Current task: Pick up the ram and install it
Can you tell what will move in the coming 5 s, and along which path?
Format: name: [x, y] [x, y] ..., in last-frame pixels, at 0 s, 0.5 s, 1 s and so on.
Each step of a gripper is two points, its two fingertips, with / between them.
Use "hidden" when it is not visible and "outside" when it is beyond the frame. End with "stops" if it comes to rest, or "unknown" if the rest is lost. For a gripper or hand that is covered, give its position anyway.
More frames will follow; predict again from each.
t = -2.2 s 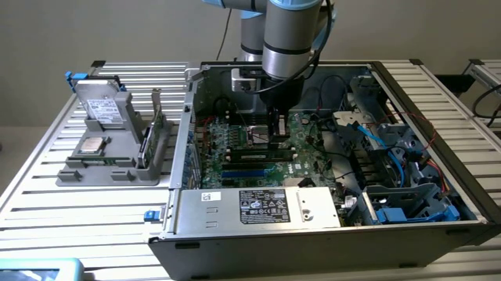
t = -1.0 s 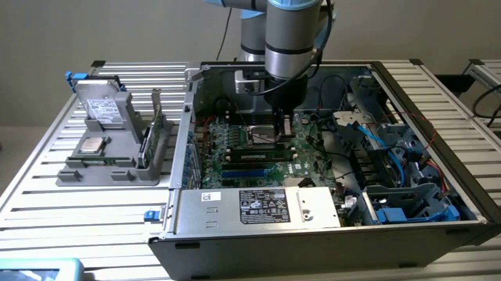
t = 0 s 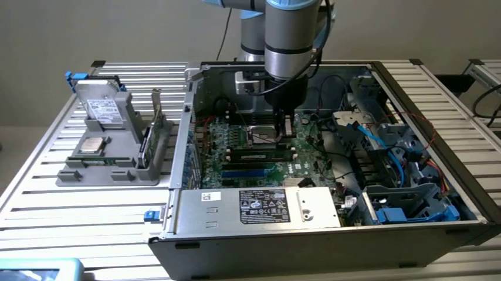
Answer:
gripper: [281, 149]/[281, 149] [281, 149]/[281, 150] [280, 150]/[281, 150] [280, 150]/[280, 150] [280, 151]/[280, 151] [280, 152]/[280, 152] [277, 150]/[277, 150] [273, 150]/[273, 150] [271, 150]/[272, 150] [268, 150]/[269, 150] [266, 150]/[266, 150]

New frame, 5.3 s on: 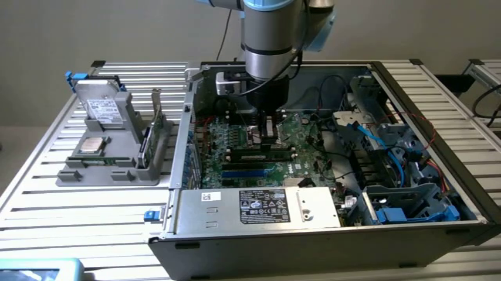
gripper: [265, 150]/[265, 150] [262, 150]/[262, 150] [259, 150]/[259, 150] [258, 150]/[258, 150] [256, 149]/[256, 150] stops

